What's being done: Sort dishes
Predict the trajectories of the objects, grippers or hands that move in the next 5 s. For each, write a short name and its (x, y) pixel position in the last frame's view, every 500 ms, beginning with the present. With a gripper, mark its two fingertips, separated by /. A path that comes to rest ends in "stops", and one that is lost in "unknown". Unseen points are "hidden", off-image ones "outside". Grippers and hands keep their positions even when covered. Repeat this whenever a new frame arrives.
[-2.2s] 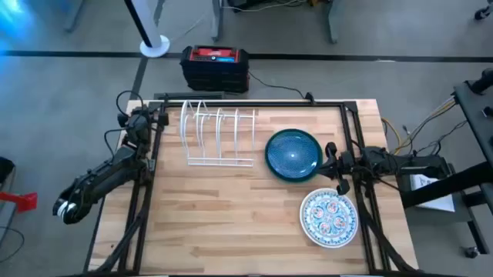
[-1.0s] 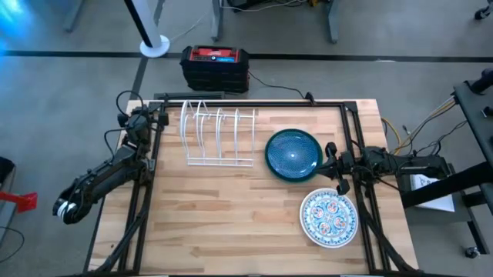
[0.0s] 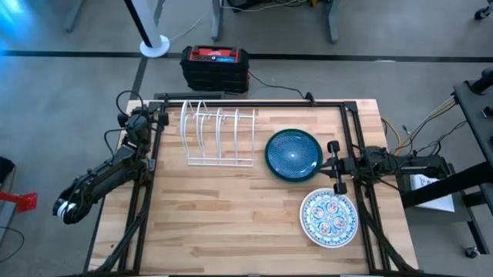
robot's left gripper: (147, 106)/(147, 106) (147, 106)/(147, 106) (145, 106)/(145, 106) (128, 98)/(128, 98) (142, 97)/(142, 97) (158, 102)/(158, 102) (185, 158)/(185, 158) (199, 161)/(199, 161) (234, 160)/(234, 160) (261, 175)/(261, 175) (278, 183)/(278, 183)

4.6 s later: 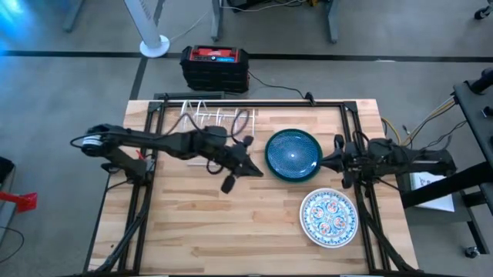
robot's left gripper: (264, 177)/(263, 177) (281, 185)/(281, 186) (295, 205)/(295, 205) (291, 170)/(291, 170) (286, 168)/(286, 168) (288, 167)/(288, 167) (287, 165)/(287, 165) (285, 170)/(285, 170) (287, 169)/(287, 169) (284, 172)/(284, 172) (283, 174)/(283, 174)

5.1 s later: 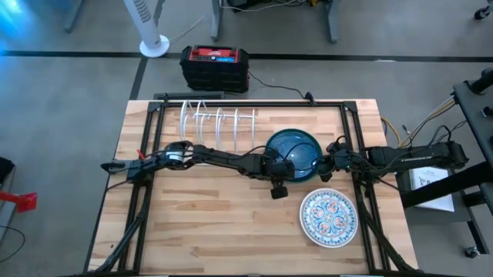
teal textured plate: (293, 155) (292, 159) (290, 164) stops
robot's left gripper: (283, 175)/(283, 175) (281, 180)/(281, 180) (279, 193)/(279, 193) (279, 176)/(279, 176) (271, 173)/(271, 173) (261, 171)/(261, 171) (260, 166)/(260, 166) (257, 163)/(257, 163) (268, 167)/(268, 167) (273, 176)/(273, 176) (278, 182)/(278, 182)

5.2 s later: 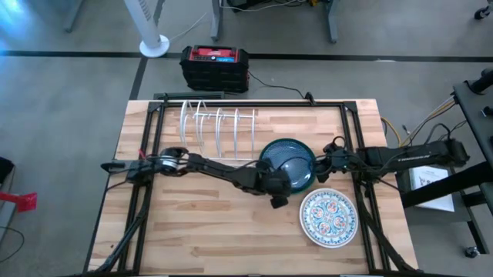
robot's left gripper: (280, 179)/(280, 179) (277, 172)/(277, 172) (267, 168)/(268, 169) (262, 169)/(267, 172) (260, 166)/(265, 169) (259, 167)/(264, 169) (263, 167)/(268, 169) (262, 167)/(267, 169) (260, 170)/(265, 172) stops
robot's right gripper: (313, 164)/(314, 163) (311, 160)/(314, 158) (315, 162)/(320, 158) (319, 163)/(325, 159) (323, 164)/(328, 160) stops

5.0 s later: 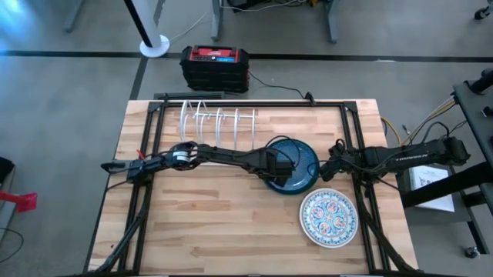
robot's left gripper: (263, 171)/(268, 174) (266, 170)/(271, 173) (266, 170)/(271, 173) (267, 170)/(272, 172) (269, 169)/(274, 172) (271, 168)/(276, 170) (271, 166)/(276, 168) (267, 165)/(274, 169) (267, 167)/(277, 171) stops

